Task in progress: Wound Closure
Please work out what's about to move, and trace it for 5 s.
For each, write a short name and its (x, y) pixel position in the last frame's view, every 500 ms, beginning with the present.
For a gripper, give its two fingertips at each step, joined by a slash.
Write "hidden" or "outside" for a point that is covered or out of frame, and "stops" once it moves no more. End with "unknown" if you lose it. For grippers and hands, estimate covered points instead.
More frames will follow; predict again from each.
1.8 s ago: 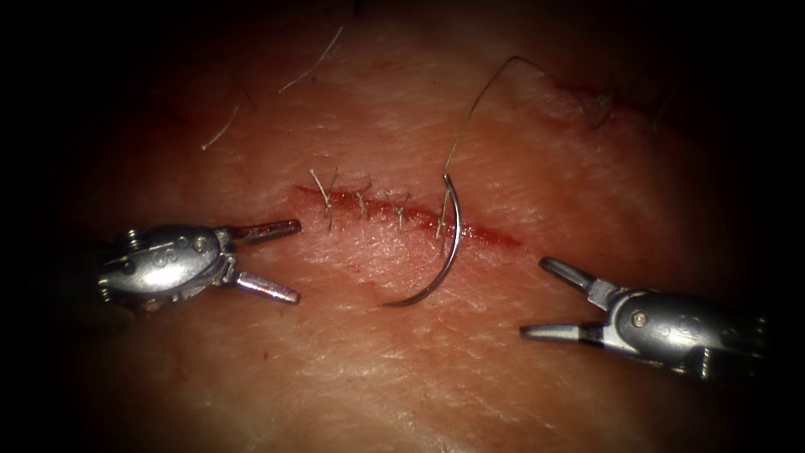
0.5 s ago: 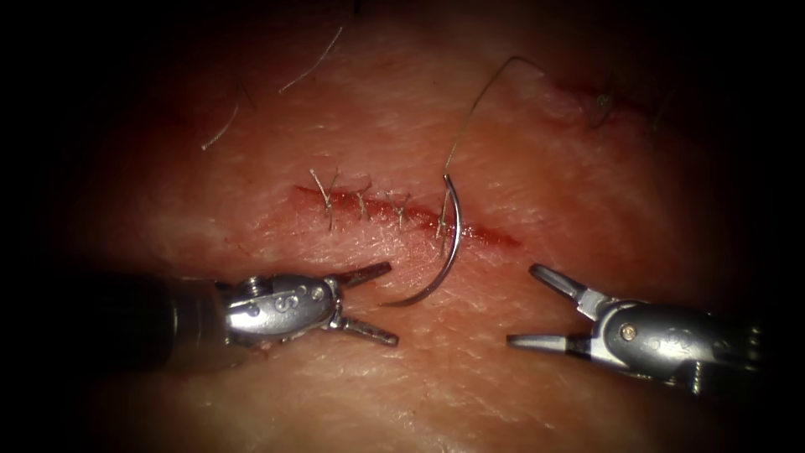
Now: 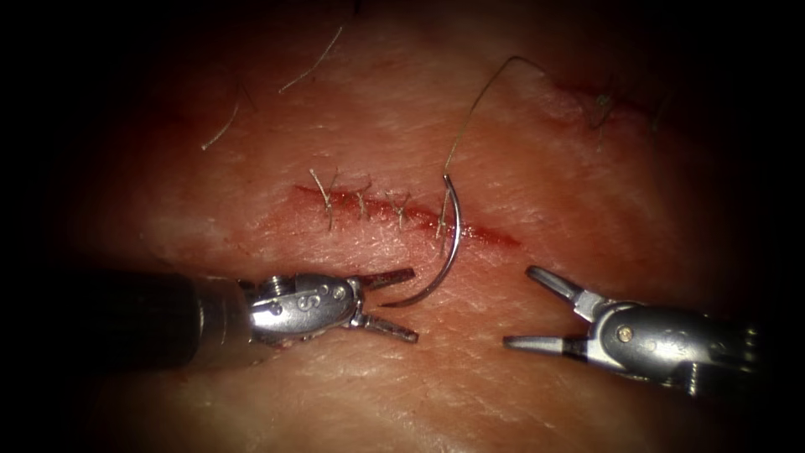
curved metal suture needle: (445, 255) (453, 266) (465, 282) (469, 290) (472, 298) (471, 290) (468, 272) (465, 254) (440, 254) (414, 257) (394, 268)
pale suture thread: (509, 73) (534, 88) (553, 92) (564, 98) (574, 104) (588, 101) (603, 91) (619, 82) (617, 89) (612, 99) (595, 126)
left gripper: (413, 273)/(416, 338) (413, 297)/(415, 329) (420, 320)/(421, 340) (423, 324)/(423, 346) (425, 329)/(426, 352) (415, 299)/(420, 333) (397, 246)/(409, 296) (379, 193)/(399, 259) (389, 211)/(410, 272) (403, 236)/(420, 285) (423, 275)/(422, 292)
right gripper: (528, 271)/(504, 342) (526, 272)/(501, 344) (521, 254)/(487, 320) (507, 236)/(468, 295) (492, 219)/(450, 270) (480, 202)/(444, 247) (470, 186)/(447, 226) (459, 170)/(450, 204) (426, 179)/(418, 214) (396, 191)/(389, 227) (382, 201)/(376, 252)

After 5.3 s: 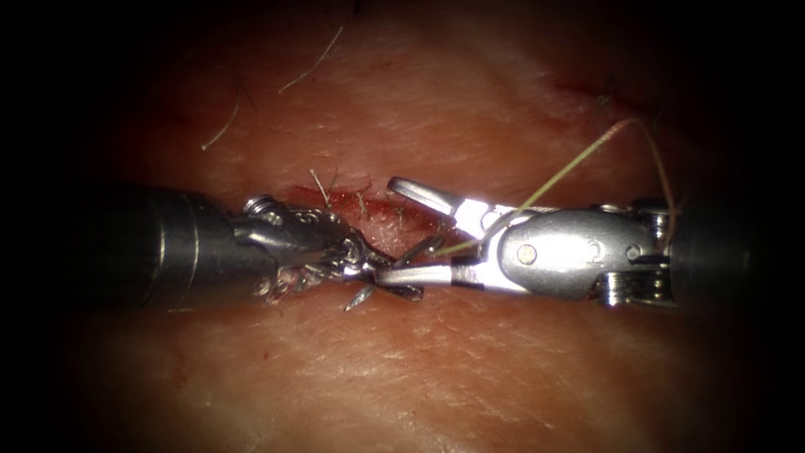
curved metal suture needle: (391, 268) (384, 261) (387, 265) (391, 268) (429, 259) (522, 236) (531, 212) (527, 210) (521, 216) (505, 223) (502, 226)
pale suture thread: (595, 143) (568, 87) (568, 82) (567, 91) (615, 134) (666, 168) (648, 197) (642, 211) (642, 220) (636, 232) (629, 230)
left gripper: (419, 282)/(421, 296) (416, 278)/(417, 287) (422, 276)/(421, 289) (425, 272)/(424, 286) (419, 231)/(429, 292) (424, 221)/(443, 304) (448, 255)/(459, 295) (459, 270)/(466, 293) (465, 276)/(470, 294) (462, 274)/(466, 290) (458, 278)/(462, 292)
right gripper: (390, 184)/(376, 278) (419, 174)/(383, 258) (445, 169)/(399, 240) (414, 199)/(394, 226) (441, 203)/(427, 226) (521, 187)/(513, 211) (524, 167)/(516, 191) (516, 161)/(507, 183) (506, 161)/(497, 181) (492, 166)/(484, 186) (491, 167)/(483, 187)

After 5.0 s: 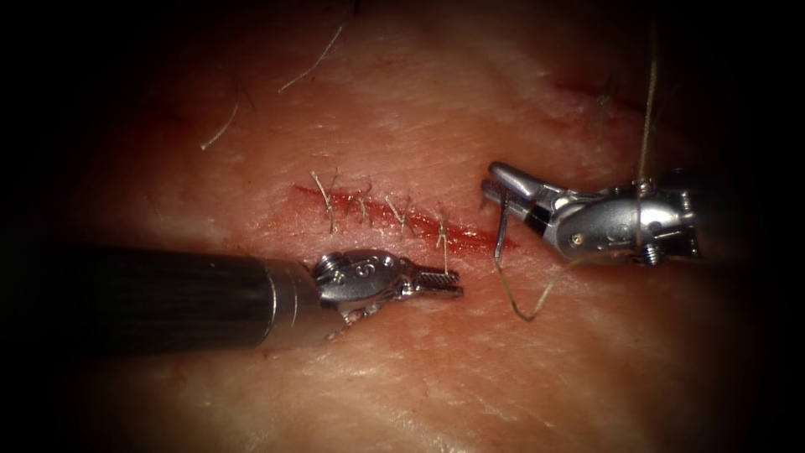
curved metal suture needle: (502, 226) (498, 230) (487, 242) (473, 258) (470, 265) (471, 273) (468, 278) (469, 278) (472, 277) (480, 271) (493, 260)
pale suture thread: (629, 230) (624, 229) (602, 223) (544, 203) (510, 191) (502, 186) (477, 175) (478, 173) (487, 174) (507, 175) (534, 174)
right gripper: (491, 167)/(483, 187) (487, 170)/(481, 189) (479, 185)/(472, 202) (467, 201)/(461, 217) (465, 211)/(458, 226) (466, 220)/(460, 234) (463, 225)/(458, 239) (464, 228)/(459, 243) (465, 232)/(460, 247) (472, 225)/(466, 242) (483, 213)/(476, 230)

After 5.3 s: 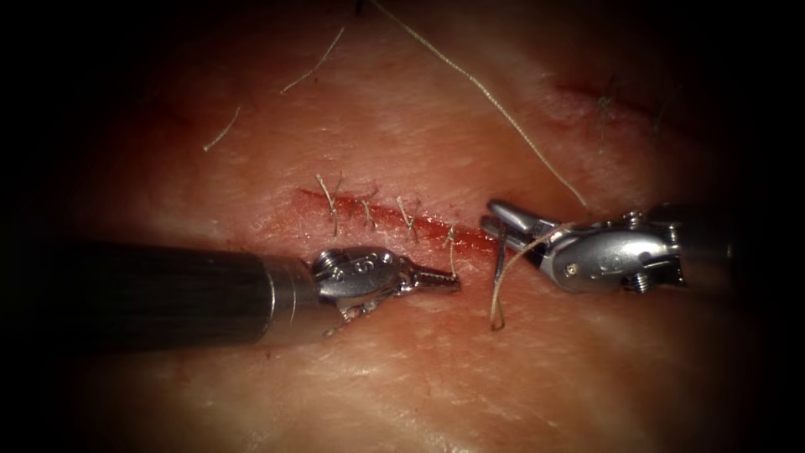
curved metal suture needle: (501, 254) (506, 246) (512, 239) (517, 232) (525, 223) (526, 218) (527, 216) (527, 214) (522, 203) (514, 201) (515, 200)
pale suture thread: (551, 174) (569, 151) (583, 137) (595, 127) (609, 113) (609, 104) (604, 111) (609, 104) (609, 78) stops
right gripper: (489, 205)/(482, 223) (491, 198)/(484, 216) (494, 192)/(486, 211) (498, 188)/(490, 206) (502, 180)/(496, 200) (504, 177)/(498, 198) (508, 169)/(501, 190) (507, 171)/(501, 191) (509, 166)/(501, 185) (502, 163)/(495, 182) (501, 160)/(495, 179)

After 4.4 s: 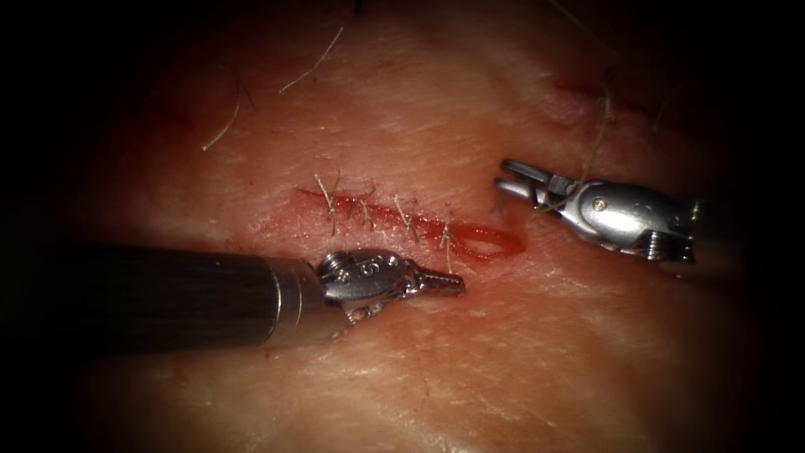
curved metal suture needle: (513, 201) (515, 200) (511, 198) (503, 194) (489, 195) stops
pale suture thread: (606, 76) (604, 76) (605, 76) (597, 69) (562, 65) (551, 57) (548, 57) (546, 57) (543, 57) (535, 55) (527, 52)
right gripper: (502, 164)/(496, 182) (501, 161)/(495, 180) (501, 157)/(494, 176) (497, 151)/(491, 169) (479, 155)/(474, 171) (474, 155)/(469, 170) (477, 149)/(471, 164) (479, 143)/(473, 159) (482, 137)/(474, 154) (479, 141)/(472, 156) (476, 144)/(470, 159)

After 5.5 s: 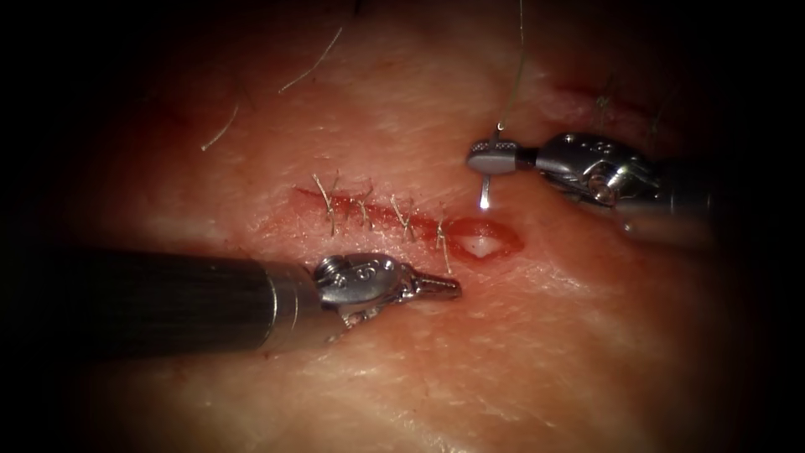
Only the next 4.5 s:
curved metal suture needle: (485, 196) (485, 208) (485, 221) (486, 230) (489, 229) (489, 235) (488, 246) stops
pale suture thread: (519, 50) (512, 54) (504, 58) (497, 58) (489, 52) (472, 65) (467, 73) stops
left gripper: (459, 284)/(460, 294) (459, 285)/(461, 295) (459, 286)/(461, 296) (459, 287)/(461, 297) (459, 290)/(460, 300) (460, 291)/(463, 301) (463, 299)/(464, 308) (476, 295)/(479, 329) (493, 272)/(500, 342) (506, 269)/(507, 331)
right gripper: (473, 147)/(468, 162) (466, 159)/(460, 185) (459, 171)/(452, 208) (457, 175)/(449, 215) (466, 156)/(463, 172) (462, 175)/(459, 189) (506, 185)/(507, 219) (541, 198)/(543, 243) (549, 214)/(549, 260) (542, 221)/(542, 265)

